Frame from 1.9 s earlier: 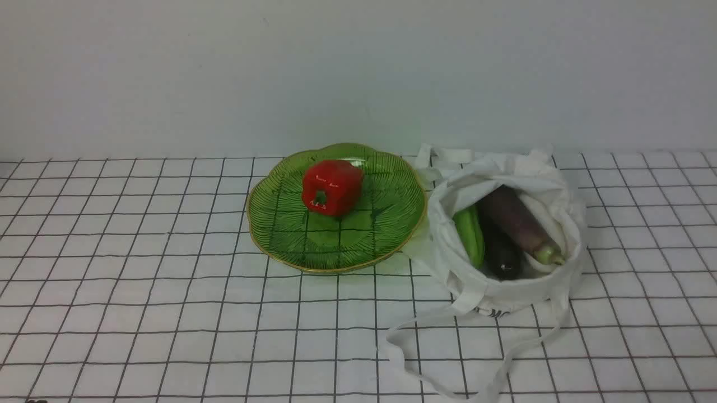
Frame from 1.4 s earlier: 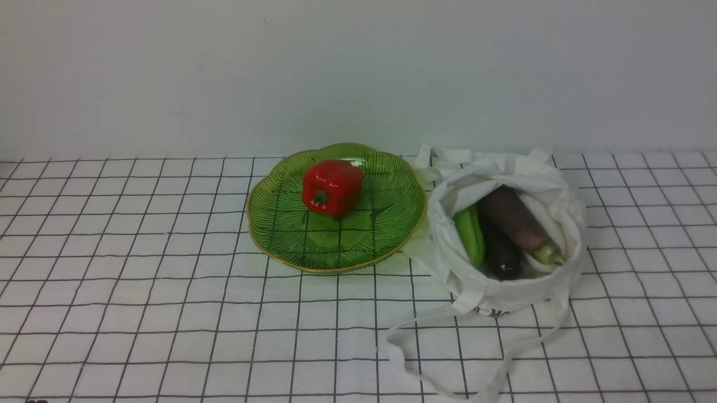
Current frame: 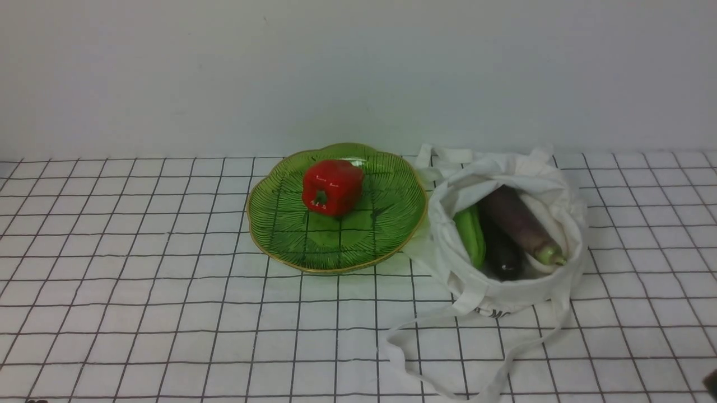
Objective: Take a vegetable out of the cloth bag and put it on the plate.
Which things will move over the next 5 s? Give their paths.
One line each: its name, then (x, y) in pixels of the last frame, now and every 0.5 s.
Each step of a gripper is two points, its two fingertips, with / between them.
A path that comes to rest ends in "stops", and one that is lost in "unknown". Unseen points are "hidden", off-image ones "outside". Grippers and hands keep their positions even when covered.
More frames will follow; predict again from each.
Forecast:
purple eggplant with green stem: (519, 222) (519, 222) (519, 222) (519, 222) (540, 225) (578, 189) (394, 193) (327, 216) (318, 228) stops
robot's right gripper: outside outside (567, 253)/(597, 248) (524, 251)/(558, 243) (549, 254)/(571, 249) (607, 241)/(635, 238) (391, 238)/(413, 232) (340, 244)/(383, 225) (362, 97)/(388, 88) (658, 127)/(658, 127) outside

